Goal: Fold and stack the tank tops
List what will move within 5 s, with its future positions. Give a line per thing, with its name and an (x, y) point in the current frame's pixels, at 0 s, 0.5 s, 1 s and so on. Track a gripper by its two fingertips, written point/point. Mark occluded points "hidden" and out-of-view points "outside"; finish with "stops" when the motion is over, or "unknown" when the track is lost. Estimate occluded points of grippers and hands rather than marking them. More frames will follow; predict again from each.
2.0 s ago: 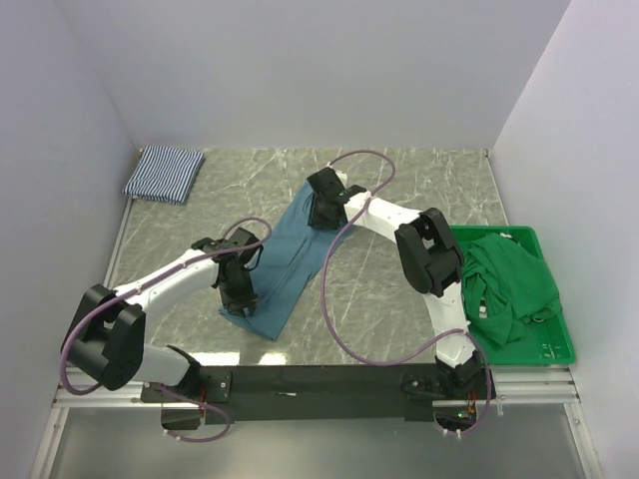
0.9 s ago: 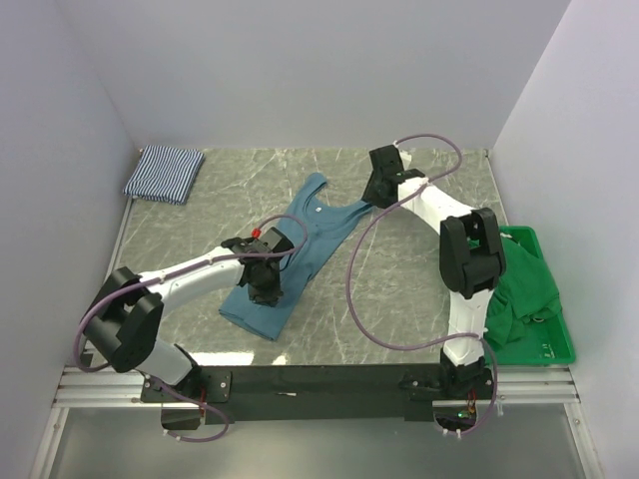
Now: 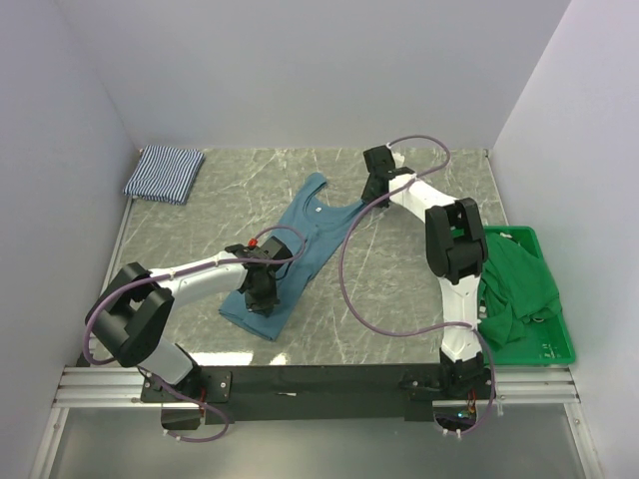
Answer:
blue tank top: (293, 256) (294, 256) (294, 256) (294, 256) (294, 256) (293, 257) (305, 252) (319, 241) (326, 234) stops
robot's left gripper: (268, 314)/(268, 314) (269, 315)/(269, 315) (269, 315)/(269, 315) (269, 315)/(269, 315) (269, 315)/(269, 315) (270, 316)/(270, 316) (296, 310)/(296, 310) (339, 287)/(339, 287) (327, 281)/(341, 276) (300, 295)/(306, 293) (296, 300)/(302, 298)
robot's right gripper: (370, 203)/(372, 204) (373, 199)/(374, 200) (371, 207)/(377, 209) (367, 199)/(373, 201) (362, 197)/(365, 199) (356, 197)/(358, 198) (363, 178)/(366, 180) (378, 143)/(386, 149) (374, 195)/(384, 201) (355, 271)/(365, 273) (347, 292)/(357, 292)

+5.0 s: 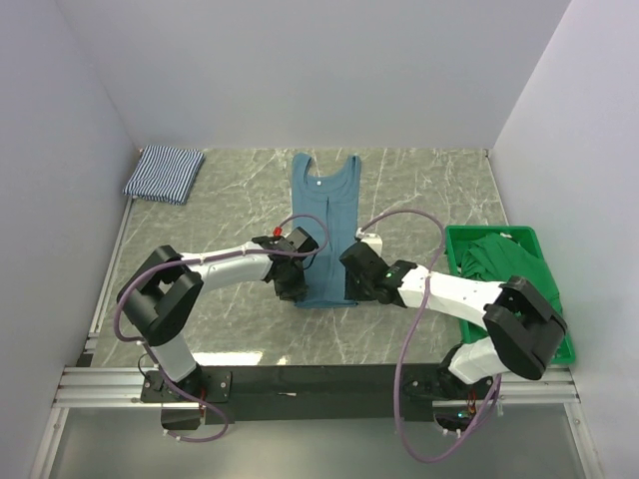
blue tank top: (326, 234) (326, 234) (326, 235) (326, 238) (326, 238) (326, 238) (327, 239) (324, 252) (318, 260) (317, 244) (316, 237)
robot's left gripper: (296, 299)/(302, 298) (299, 299)/(299, 299) (298, 300)/(298, 300) (295, 304)/(295, 304) (286, 302)/(301, 299) (285, 310)/(300, 306) (299, 306)/(301, 306) (297, 332)/(297, 332) (292, 317)/(292, 317) (290, 257)/(290, 257) (278, 228)/(292, 218)
robot's right gripper: (347, 291)/(357, 291) (352, 296)/(355, 296) (359, 300)/(359, 300) (359, 304)/(361, 304) (352, 300)/(361, 301) (346, 307)/(357, 308) (351, 309)/(353, 309) (358, 324)/(358, 324) (351, 312)/(351, 312) (345, 256)/(345, 256) (339, 219)/(350, 221)

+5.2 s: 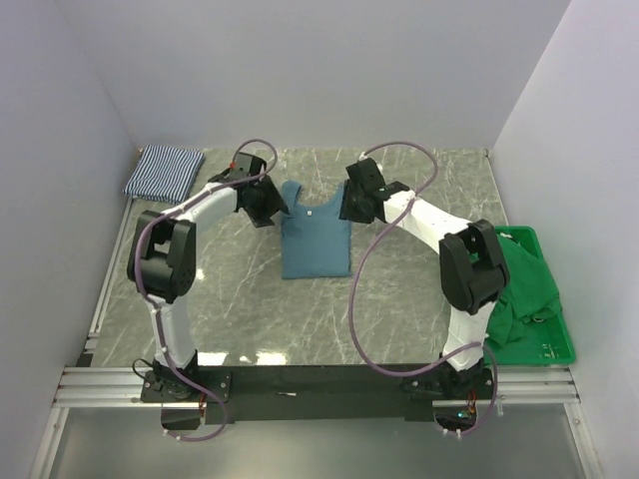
blue tank top: (316, 236) (316, 236) (316, 236) (316, 236) (316, 236) (319, 245) (318, 272) (317, 273) (320, 243) (321, 235) (321, 235)
robot's left gripper: (275, 223)/(289, 213) (282, 270)/(295, 263) (277, 285)/(293, 274) (278, 282)/(289, 273) (284, 277)/(288, 273) (289, 278)/(289, 278) (284, 320)/(284, 320) (283, 287)/(283, 287) (279, 204)/(288, 197) (268, 218)/(282, 207) (267, 250)/(287, 238)
robot's right gripper: (341, 217)/(353, 219) (341, 264)/(351, 265) (345, 277)/(355, 279) (344, 269)/(353, 273) (343, 272)/(350, 275) (348, 276)/(348, 276) (350, 322)/(350, 322) (350, 287)/(350, 287) (349, 198)/(354, 201) (356, 220)/(364, 222) (346, 245)/(354, 247)

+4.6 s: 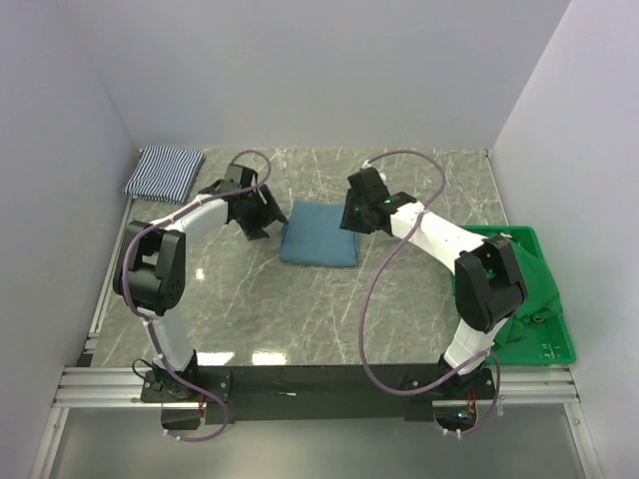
blue tank top: (321, 235) (321, 235) (321, 234) (321, 234) (307, 226) (244, 199) (219, 187) (211, 180) (197, 173) (186, 168) (178, 168)
robot's left gripper: (269, 235)/(287, 222) (269, 249)/(289, 237) (280, 245)/(298, 233) (290, 237)/(298, 232) (286, 223)/(286, 223) (208, 197)/(208, 197) (191, 176)/(191, 176) (186, 157)/(186, 157) (172, 152)/(172, 152) (165, 142)/(165, 142) (146, 140)/(151, 139)
robot's right gripper: (343, 226)/(352, 228) (347, 247)/(355, 249) (348, 246)/(356, 247) (347, 245)/(355, 247) (341, 231)/(355, 234) (336, 219)/(351, 222) (328, 210)/(342, 213) (325, 207)/(339, 210) (321, 211)/(335, 214) (320, 212)/(334, 214) (315, 215)/(329, 217)

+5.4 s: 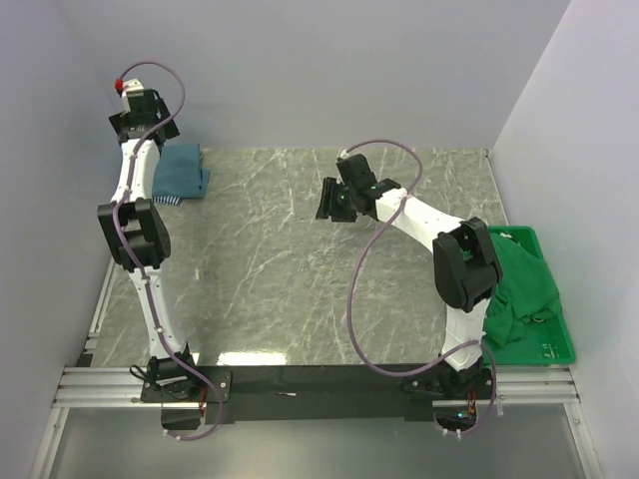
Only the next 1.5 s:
robot's left gripper: (136, 143)/(166, 132) (172, 141)/(199, 123) (290, 221)/(324, 221) unknown
robot's right gripper: (317, 217)/(331, 219) (326, 216)/(341, 218) (369, 223)/(386, 226) unknown

